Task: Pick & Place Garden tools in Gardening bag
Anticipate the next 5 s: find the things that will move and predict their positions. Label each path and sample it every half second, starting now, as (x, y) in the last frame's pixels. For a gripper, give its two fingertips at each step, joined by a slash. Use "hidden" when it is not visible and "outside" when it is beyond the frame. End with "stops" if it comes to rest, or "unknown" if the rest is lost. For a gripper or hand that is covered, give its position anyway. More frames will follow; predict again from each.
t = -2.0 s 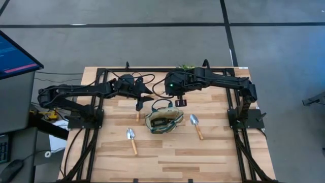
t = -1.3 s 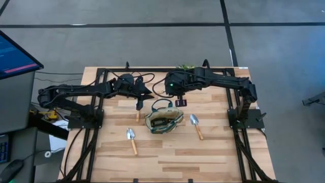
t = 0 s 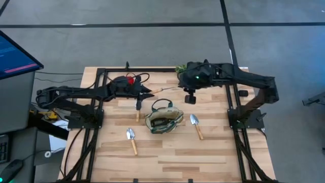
wooden-handled hand rake: (161, 90) (161, 90) (161, 90) (161, 90) (161, 90) (162, 91) (163, 91) (163, 91) (166, 90) (174, 91) (178, 97)
robot's right gripper: (179, 86)/(179, 85) (180, 90)/(180, 89) (174, 88)/(175, 85) (169, 94)/(172, 85) (171, 92)/(172, 86) (171, 91)/(171, 88) (171, 90)/(171, 89) (171, 89)/(171, 89) (176, 87)/(176, 87) (182, 89)/(182, 89) (190, 96)/(190, 96)

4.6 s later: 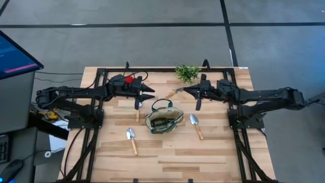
wooden-handled hand rake: (176, 91) (178, 99) (181, 106) (182, 113) (182, 117) (182, 121) stops
robot's left gripper: (155, 91)/(155, 96) (154, 89)/(154, 94) (154, 89)/(154, 94) (154, 89)/(154, 94) (154, 89)/(154, 94) (154, 89)/(154, 94) (154, 89)/(154, 94) (154, 89)/(154, 94) (153, 89)/(153, 93) (138, 88)/(138, 91) (132, 79)/(132, 80)
robot's right gripper: (184, 89)/(184, 89) (190, 98)/(190, 98) (187, 107)/(187, 107) (184, 108)/(184, 108) (184, 115)/(184, 115) (182, 118)/(182, 118) (184, 117)/(184, 115) (185, 116)/(185, 112) (190, 107)/(190, 104) (195, 99)/(195, 99) (198, 95)/(198, 94)

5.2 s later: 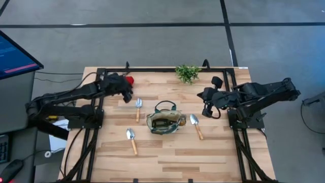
red spray bottle: (128, 82) (128, 82) (128, 82) (128, 82) (128, 81) (131, 83) (143, 102) (153, 115) (159, 119) (162, 119) (164, 118)
robot's left gripper: (131, 84)/(132, 87) (128, 88)/(129, 93) (128, 84)/(130, 90) (128, 87)/(129, 89) (128, 84)/(128, 84) (126, 85)/(126, 85) (136, 101)/(136, 101) (146, 117)/(146, 117) (156, 118)/(156, 118) (160, 117)/(160, 117) (161, 116)/(161, 116)

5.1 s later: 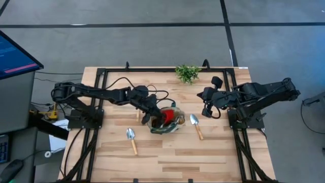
robot's left gripper: (162, 115)/(162, 115) (161, 116)/(161, 116) (160, 116)/(160, 116) (162, 113)/(161, 117) (155, 104)/(154, 109) (143, 101)/(143, 101) (141, 103)/(141, 103) (141, 102)/(141, 102) (143, 103)/(143, 104) (139, 107)/(140, 108) (136, 111)/(137, 112)
robot's right gripper: (197, 95)/(197, 95) (197, 95)/(197, 95) (197, 96)/(197, 96) (198, 96)/(198, 96) (198, 96)/(198, 96) (195, 102)/(195, 102) (191, 104)/(191, 104) (191, 106)/(191, 106) (191, 103)/(191, 103) stops

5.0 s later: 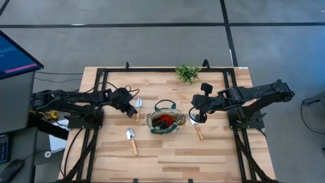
robot's left gripper: (136, 111)/(137, 112) (134, 114)/(138, 115) (139, 115)/(142, 116) (143, 108)/(143, 110) (134, 106)/(135, 108) (134, 108)/(135, 110) (132, 112)/(132, 112) (131, 111)/(131, 111) (131, 114)/(132, 116) (131, 112)/(132, 115) (132, 109)/(132, 112)

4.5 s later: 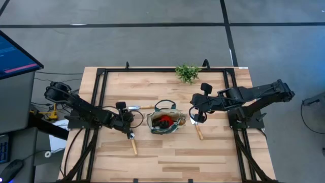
robot's left gripper: (131, 112)/(132, 115) (132, 109)/(132, 112) (131, 108)/(132, 111) (133, 110)/(134, 113) (133, 108)/(133, 111) (133, 106)/(134, 108) (141, 114)/(141, 114) (141, 112)/(141, 112) (138, 110)/(138, 110) (143, 107)/(143, 108) (143, 108)/(143, 112)
robot's right gripper: (190, 102)/(190, 102) (190, 102)/(190, 102) (190, 102)/(190, 102) (190, 102)/(190, 102) (190, 102)/(190, 102) (190, 102)/(190, 102) (189, 103)/(189, 103) (177, 100)/(177, 100) (169, 99)/(169, 99) (173, 101)/(173, 101) (174, 101)/(174, 101)

